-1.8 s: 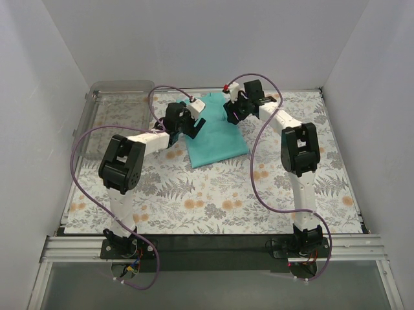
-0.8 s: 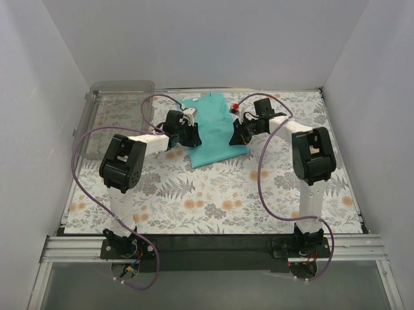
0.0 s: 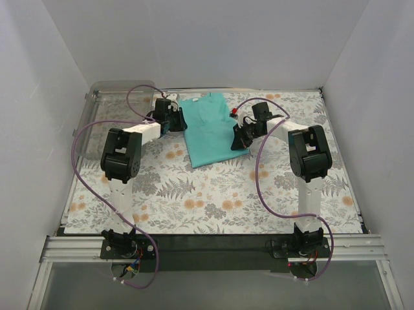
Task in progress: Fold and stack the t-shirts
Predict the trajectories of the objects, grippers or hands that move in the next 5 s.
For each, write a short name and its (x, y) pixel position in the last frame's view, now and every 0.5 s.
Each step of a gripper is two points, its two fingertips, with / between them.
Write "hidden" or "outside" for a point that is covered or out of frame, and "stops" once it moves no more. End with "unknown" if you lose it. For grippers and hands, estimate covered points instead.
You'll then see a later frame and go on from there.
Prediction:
teal t-shirt: (211, 131) (211, 131) (211, 131) (210, 131) (220, 141) (225, 145) (227, 148) stops
robot's left gripper: (184, 127)/(188, 126) (176, 113)/(188, 115) (178, 165)/(188, 160) (182, 169)/(190, 162) (179, 168)/(189, 162) (195, 174)/(205, 177) (200, 176)/(206, 193) (205, 184)/(207, 199) (206, 182)/(209, 196) (210, 181)/(212, 192) (211, 186)/(211, 189)
robot's right gripper: (232, 149)/(232, 148) (239, 134)/(243, 128) (245, 152)/(252, 150) (241, 154)/(246, 154) (250, 164)/(251, 164) (268, 184)/(277, 180) (268, 188)/(267, 165) (261, 184)/(258, 168) (263, 189)/(259, 175) (262, 188)/(260, 178) (262, 183)/(261, 180)

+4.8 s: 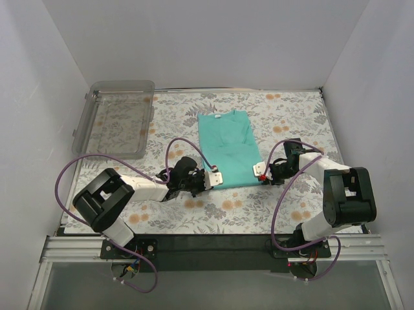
robot's left gripper: (210, 185)/(211, 189) (210, 185)/(211, 187) (209, 180)/(209, 183) (210, 160)/(211, 163) (205, 142)/(206, 145) (208, 140)/(209, 143) (206, 155)/(207, 158) (209, 161)/(210, 164) (211, 162)/(211, 165) (209, 150)/(210, 152) (206, 135)/(207, 137)
robot's right gripper: (262, 185)/(261, 179) (263, 183)/(263, 181) (264, 170)/(264, 168) (263, 149)/(263, 148) (262, 141)/(262, 140) (260, 138)/(260, 137) (263, 150)/(263, 148) (262, 154)/(262, 152) (262, 153)/(262, 152) (258, 139)/(258, 137) (254, 127)/(254, 126)

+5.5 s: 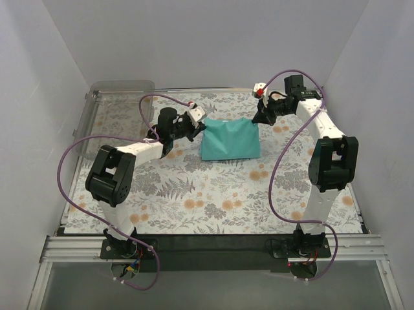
teal t-shirt: (231, 139) (232, 135) (233, 130) (234, 129) (235, 120) (232, 122) (231, 129) (233, 144) (235, 160) (237, 169) (237, 169)
robot's left gripper: (205, 126)/(206, 128) (206, 120)/(208, 122) (209, 113)/(210, 115) (207, 114)/(209, 115) (206, 106)/(208, 108) (205, 112)/(207, 113) (212, 138)/(213, 141) (221, 193)/(221, 196) (211, 174)/(221, 192) (196, 173)/(209, 170) (204, 174)/(212, 171)
robot's right gripper: (252, 122)/(253, 120) (257, 118)/(257, 117) (258, 113)/(258, 112) (257, 108)/(258, 107) (258, 101)/(258, 100) (255, 107)/(256, 106) (258, 141)/(259, 140) (268, 191)/(268, 189) (270, 186)/(271, 170) (260, 157)/(265, 151) (264, 155)/(269, 152)

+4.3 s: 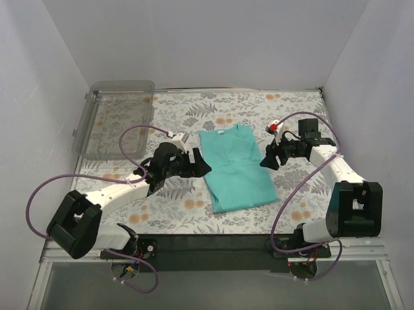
teal t-shirt: (237, 169) (237, 169) (237, 169) (237, 169) (237, 169) (237, 169) (232, 165) stops
robot's left gripper: (196, 169)/(212, 169) (202, 176)/(212, 173) (207, 170)/(213, 168) (207, 170)/(212, 168) (214, 167)/(216, 167) (215, 166)/(216, 165) (206, 159)/(214, 157) (194, 146)/(205, 145) (196, 166)/(205, 176) (200, 189)/(200, 207) (203, 194)/(202, 211)
robot's right gripper: (260, 164)/(266, 154) (262, 156)/(268, 152) (264, 156)/(269, 152) (265, 155)/(269, 152) (266, 155)/(270, 152) (266, 155)/(270, 153) (266, 156)/(270, 153) (265, 160)/(269, 157) (257, 187)/(254, 172) (259, 208)/(251, 192) (258, 206)/(253, 191)

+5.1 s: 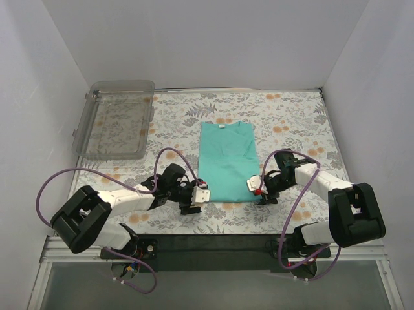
teal t-shirt: (229, 163) (229, 163) (229, 163) (229, 163) (228, 162) (229, 158) (230, 154) (231, 149) (233, 144) (234, 141) (233, 138)
robot's left gripper: (203, 195)/(202, 212) (203, 189)/(203, 206) (207, 190)/(206, 205) (209, 196)/(209, 199) (209, 197)/(209, 199) (208, 195)/(208, 197) (211, 167)/(211, 170) (213, 148)/(214, 150) (216, 136)/(217, 139) (217, 129)/(217, 131) (213, 122)/(214, 124)
robot's right gripper: (258, 204)/(253, 190) (258, 206)/(253, 191) (255, 204)/(251, 190) (253, 200)/(252, 195) (253, 199)/(252, 197) (252, 194)/(252, 192) (253, 172)/(253, 171) (254, 147)/(254, 146) (255, 134)/(255, 133) (255, 125)/(255, 124) (254, 120)/(255, 119)

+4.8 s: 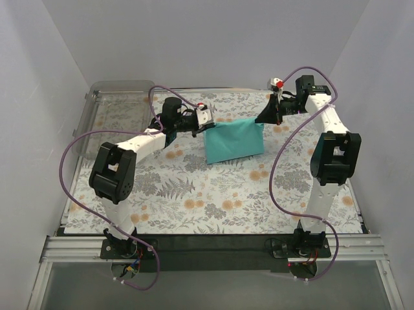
teal t-shirt: (234, 140) (233, 135) (234, 132) (233, 131) (232, 131) (231, 136) (230, 146) (230, 160) (231, 166) stops
robot's left gripper: (215, 124)/(215, 127) (213, 117)/(214, 120) (213, 113)/(214, 116) (212, 113)/(213, 115) (211, 111)/(213, 113) (211, 122)/(212, 124) (219, 165)/(219, 168) (217, 188)/(217, 191) (214, 191)/(214, 210) (212, 156)/(223, 165) (212, 169)/(221, 170)
robot's right gripper: (255, 121)/(255, 120) (255, 117)/(255, 116) (255, 112)/(256, 111) (252, 115)/(253, 114) (252, 114)/(253, 113) (253, 124)/(254, 123) (256, 165)/(257, 164) (258, 189)/(258, 188) (263, 200)/(261, 187) (250, 164)/(250, 163) (254, 163)/(254, 163)

